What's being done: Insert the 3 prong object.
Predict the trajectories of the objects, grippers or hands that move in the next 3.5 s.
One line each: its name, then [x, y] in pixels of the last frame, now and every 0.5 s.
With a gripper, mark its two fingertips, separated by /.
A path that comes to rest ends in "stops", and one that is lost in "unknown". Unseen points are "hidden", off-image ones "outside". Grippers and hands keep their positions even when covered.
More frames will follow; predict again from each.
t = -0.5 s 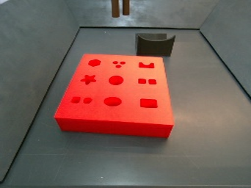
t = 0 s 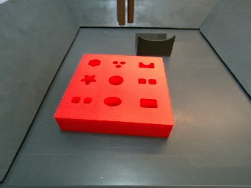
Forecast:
brown three-prong peg: [125, 0] [123, 4] [120, 9] [126, 22] [128, 33] [126, 42] [123, 46] [119, 51]
robot gripper: outside outside [111, 0]/[129, 0] [119, 16]/[136, 14] [121, 29]/[138, 25] [120, 38]/[137, 35] [116, 43]/[133, 40] [112, 48]/[128, 45]

